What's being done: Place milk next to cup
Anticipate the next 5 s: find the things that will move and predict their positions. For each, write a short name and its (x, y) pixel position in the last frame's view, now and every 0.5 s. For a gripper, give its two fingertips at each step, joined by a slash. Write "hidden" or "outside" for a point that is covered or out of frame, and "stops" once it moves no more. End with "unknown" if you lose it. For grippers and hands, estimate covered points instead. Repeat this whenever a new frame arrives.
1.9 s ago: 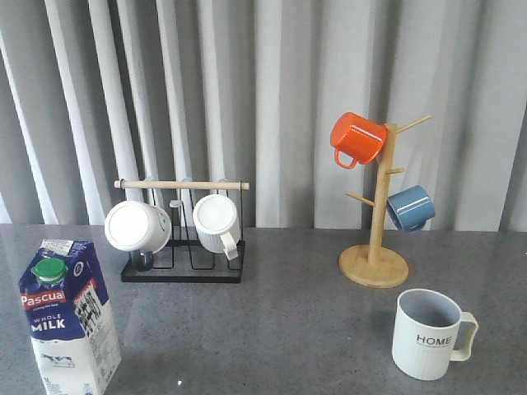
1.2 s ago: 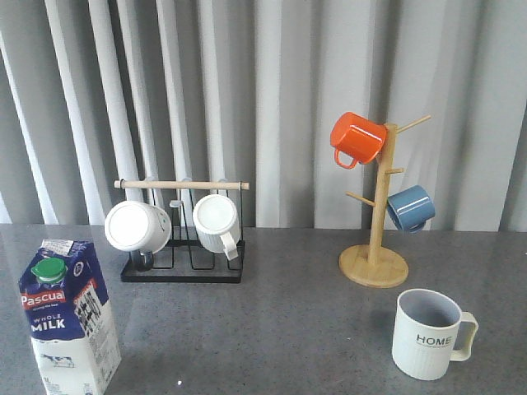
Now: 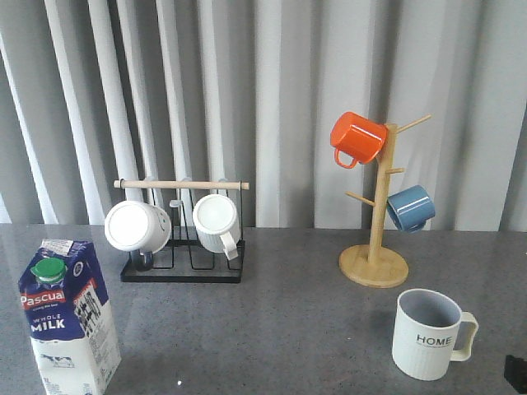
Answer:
white HOME mug: (430, 334) (430, 334) (430, 334) (430, 334) (430, 334) (430, 334) (427, 335) (424, 337) (361, 333) (287, 333) (287, 336)
robot's right gripper: outside outside (514, 316)/outside outside (483, 347)/outside (483, 364)/outside (472, 347)/(516, 344) (467, 335)/(476, 335) (381, 329)/(383, 329) (315, 334)/(317, 334) (321, 339)/(323, 339)

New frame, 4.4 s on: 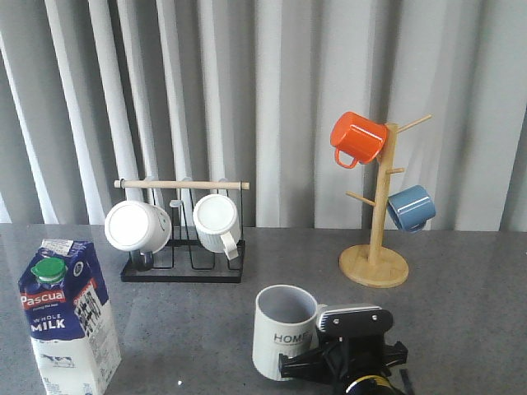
robot's left gripper: outside outside outside outside outside outside outside outside outside outside/(56, 249) (28, 277)/(83, 275)
robot's right gripper: (321, 330)/(322, 330) (321, 339)/(323, 339) (314, 350)/(325, 348) (325, 348)/(342, 344) (409, 291)/(427, 286) outside outside stops

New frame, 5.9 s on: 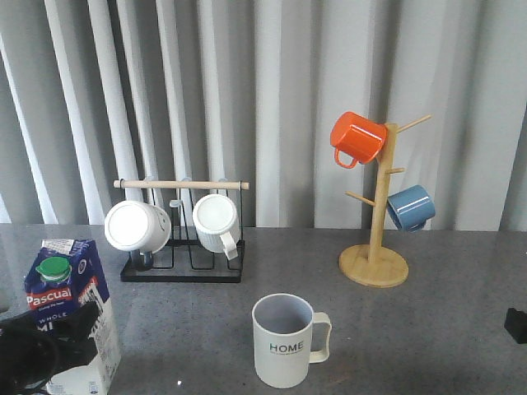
blue and white milk carton: (73, 319) (83, 296) (94, 273) (144, 281) (194, 288) (208, 299) (207, 308) (207, 309) stops
robot's left gripper: (55, 317)/(90, 316) (53, 302)/(88, 300) (76, 271)/(111, 274) (136, 247)/(177, 242) (189, 284)/(227, 280) (204, 295)/(241, 293) (197, 308)/(233, 305) (196, 307)/(233, 304) (194, 305)/(231, 302) (188, 313)/(239, 308) (181, 284)/(236, 283)

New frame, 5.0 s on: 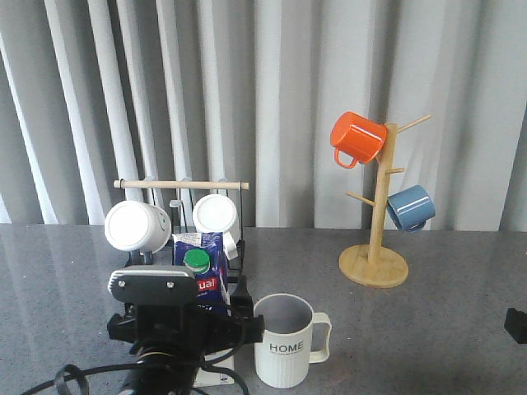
robot's left gripper: (182, 286)/(237, 286) (126, 176)/(155, 172) (38, 92)/(38, 92) (168, 223)/(168, 223) outside outside outside stops

